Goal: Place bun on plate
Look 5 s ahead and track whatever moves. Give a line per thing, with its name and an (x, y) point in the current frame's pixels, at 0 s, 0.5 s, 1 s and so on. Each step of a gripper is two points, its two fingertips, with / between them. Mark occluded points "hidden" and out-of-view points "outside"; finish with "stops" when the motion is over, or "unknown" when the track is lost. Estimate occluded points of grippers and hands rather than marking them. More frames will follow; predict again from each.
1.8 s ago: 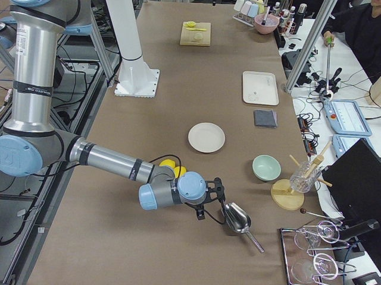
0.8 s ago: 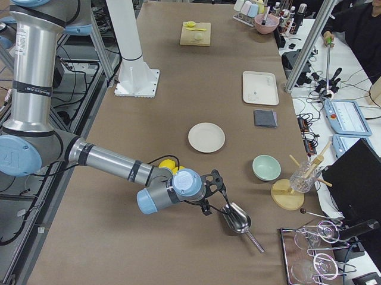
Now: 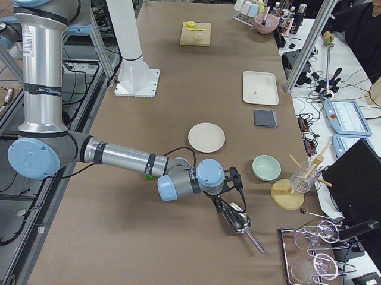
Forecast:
round cream plate: (207, 137) (207, 137) (207, 137) (207, 137) (207, 137) (207, 137) (206, 136) (206, 136) (205, 128) (202, 109) (198, 90)
right gripper: (220, 212)/(218, 209) (226, 199)/(225, 196) (226, 172)/(226, 169) (223, 158)/(223, 155) (218, 157)/(217, 153) (213, 156)/(212, 152) (212, 155)/(212, 151) (212, 154)/(211, 150) (211, 145)/(210, 142) (207, 123)/(207, 120) (204, 101)/(204, 98)

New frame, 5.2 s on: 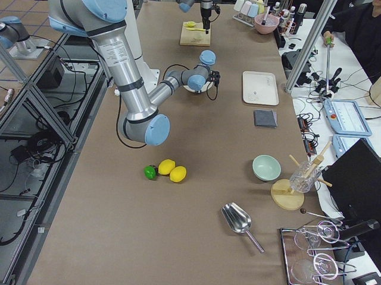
small pale bun: (198, 37) (198, 37) (198, 37) (200, 37) (202, 38) (201, 48) (199, 63) (197, 78) (196, 83) stops
right gripper: (202, 93)/(202, 90) (201, 91)/(201, 88) (201, 93)/(201, 90) (205, 93)/(205, 90) (209, 93)/(209, 90) (213, 100)/(213, 96) (217, 111)/(217, 107) (221, 121)/(221, 118) (224, 128)/(224, 124) (227, 131)/(227, 128) (231, 148)/(231, 145)
left gripper: (207, 34)/(207, 31) (202, 37)/(202, 34) (200, 40)/(200, 36) (201, 40)/(201, 37) (203, 41)/(202, 37) (202, 51)/(202, 47) (200, 66)/(200, 61) (198, 81)/(198, 76) (203, 78)/(202, 74) (211, 65)/(210, 61) (215, 58)/(214, 55)

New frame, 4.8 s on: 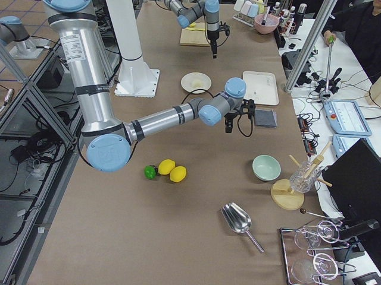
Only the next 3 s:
right gripper: (228, 133)/(229, 129) (234, 166)/(233, 162) (236, 189)/(235, 186) (234, 194)/(232, 190) stops

